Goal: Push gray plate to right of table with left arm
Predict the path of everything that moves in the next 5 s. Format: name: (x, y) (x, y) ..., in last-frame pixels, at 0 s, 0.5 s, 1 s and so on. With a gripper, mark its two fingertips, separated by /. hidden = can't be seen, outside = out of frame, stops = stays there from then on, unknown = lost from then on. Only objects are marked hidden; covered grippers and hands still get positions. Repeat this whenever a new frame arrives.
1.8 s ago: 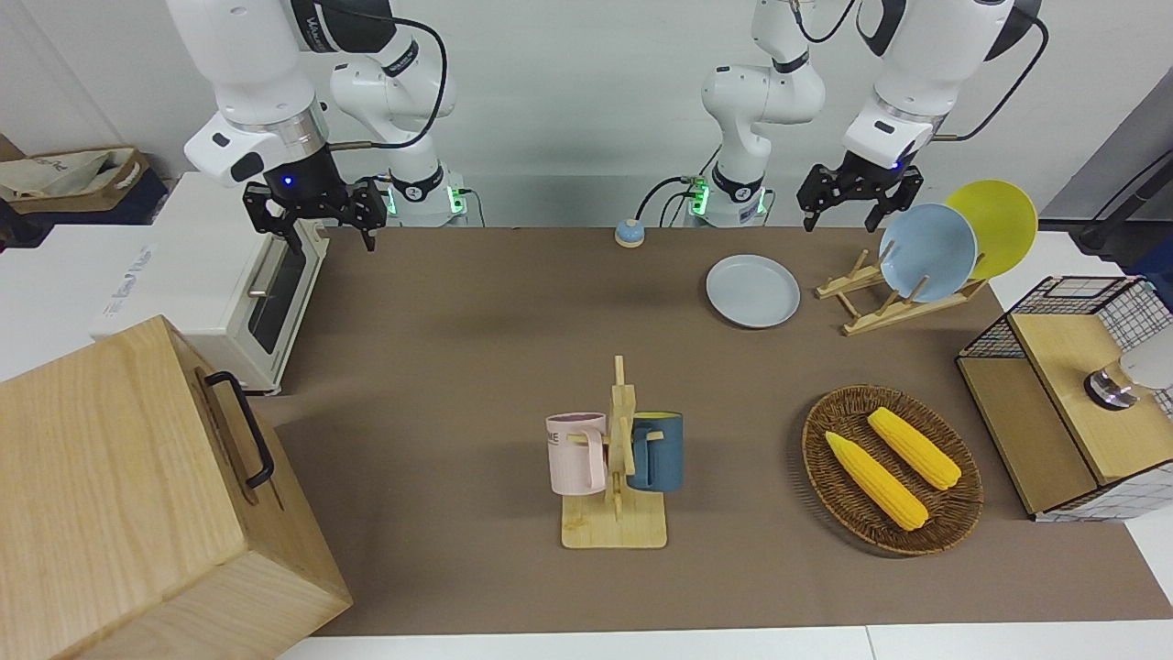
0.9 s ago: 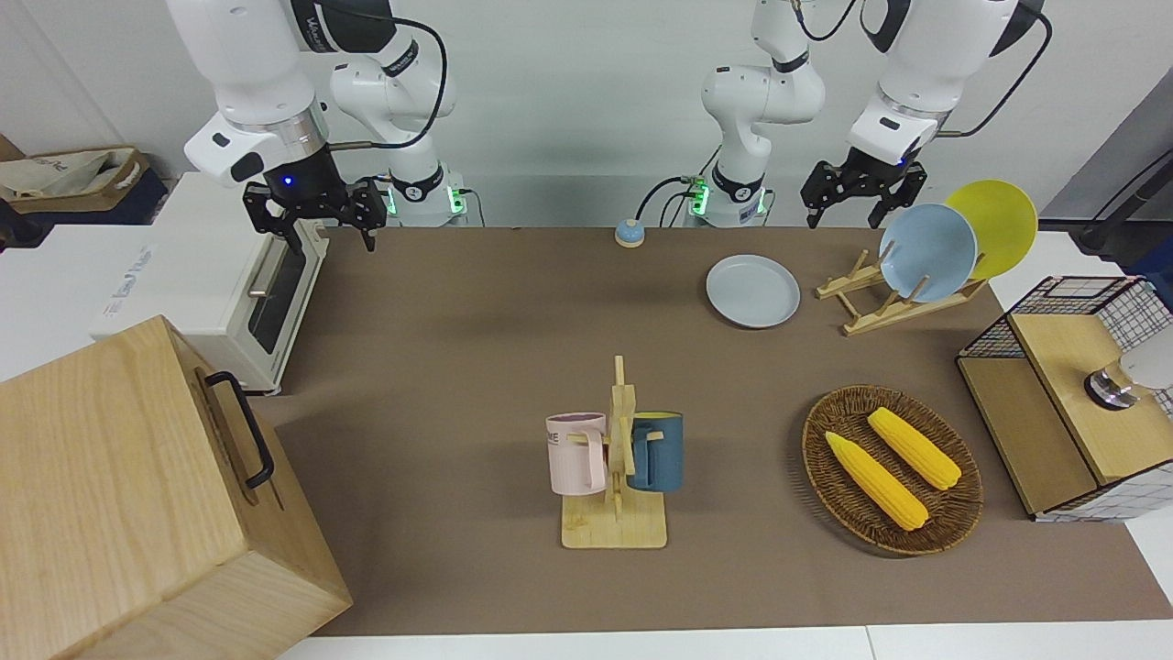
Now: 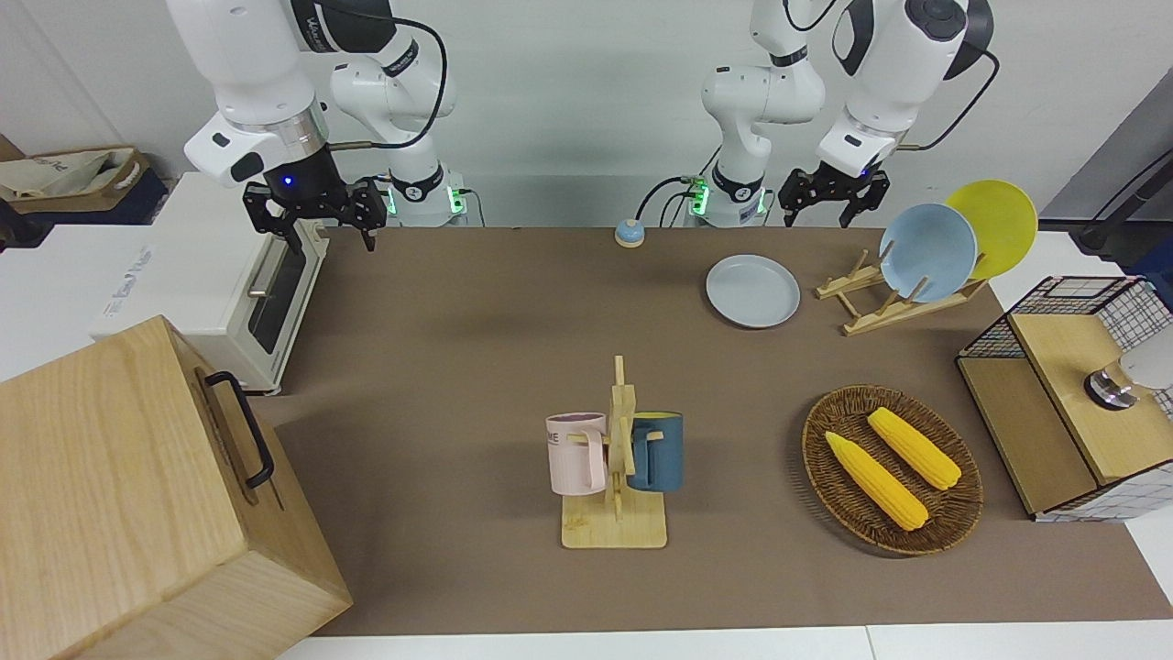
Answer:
gray plate: (753, 290) (753, 290) (753, 290) (753, 290) (753, 290) (753, 290) (753, 290) (753, 290) (750, 296) (729, 300) (702, 305)
robot's left gripper: (787, 226)/(838, 226) (774, 244)/(822, 244) (770, 258)/(816, 257) (777, 265)/(822, 265) (772, 279)/(815, 278) (779, 297)/(821, 297) (778, 301)/(819, 300) (787, 306)/(800, 306) (791, 305)/(794, 306) (779, 307)/(780, 307) (747, 309)/(748, 309)

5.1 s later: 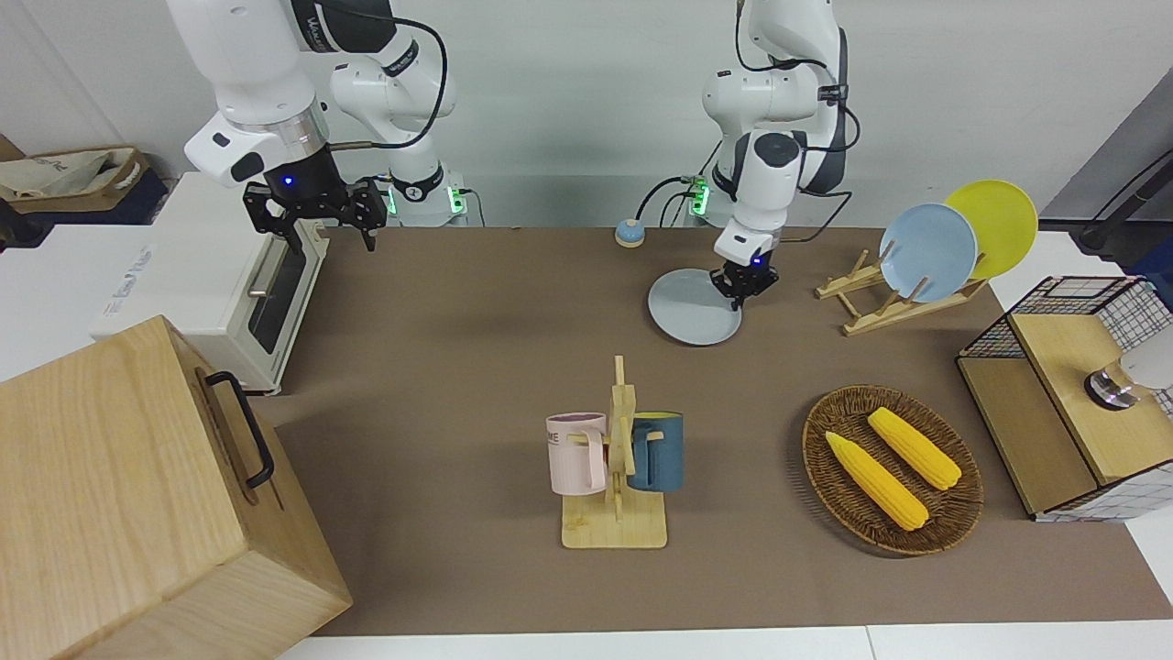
gray plate: (695, 306) (626, 299) (561, 292) (519, 283) (487, 288) stops
robot's left gripper: (735, 309)/(736, 309) (666, 305)/(667, 305) (600, 291)/(600, 291) (558, 281)/(559, 281) (528, 288)/(529, 288) (526, 289)/(527, 289) (511, 293)/(538, 291) (507, 293)/(549, 290) (513, 300)/(555, 293) (524, 310)/(567, 299) (542, 316)/(586, 303)

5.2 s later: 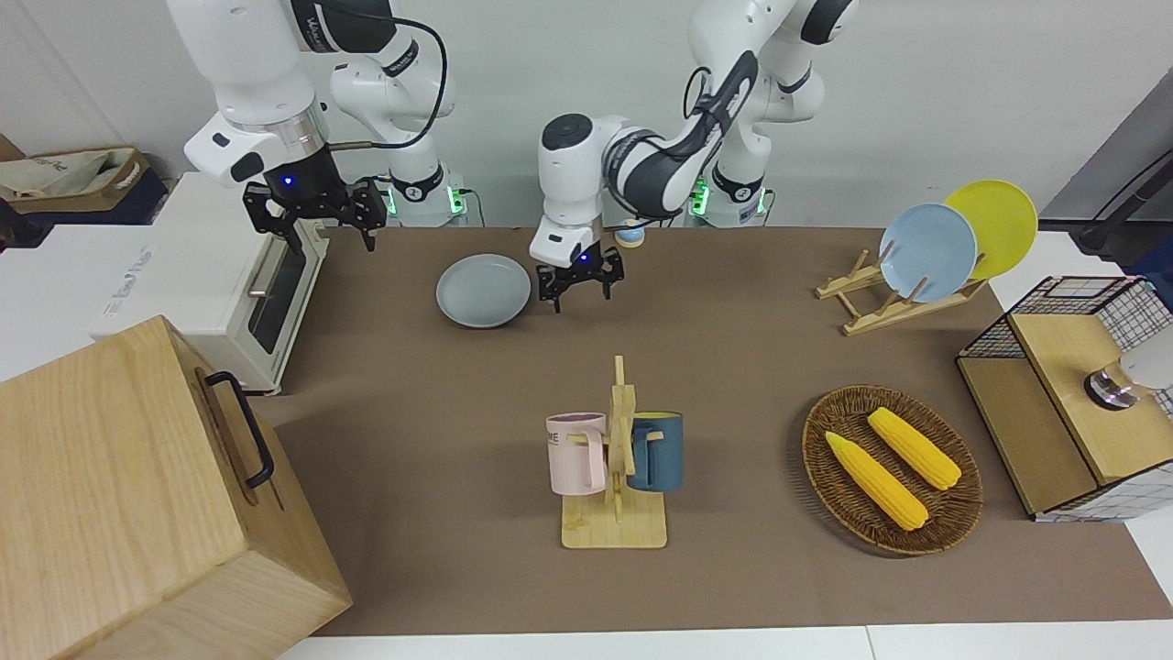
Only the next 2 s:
robot's left gripper: (559, 310)/(604, 297) (611, 280)/(660, 271) (681, 275)/(733, 268) (760, 250)/(814, 246) (813, 238)/(866, 237)

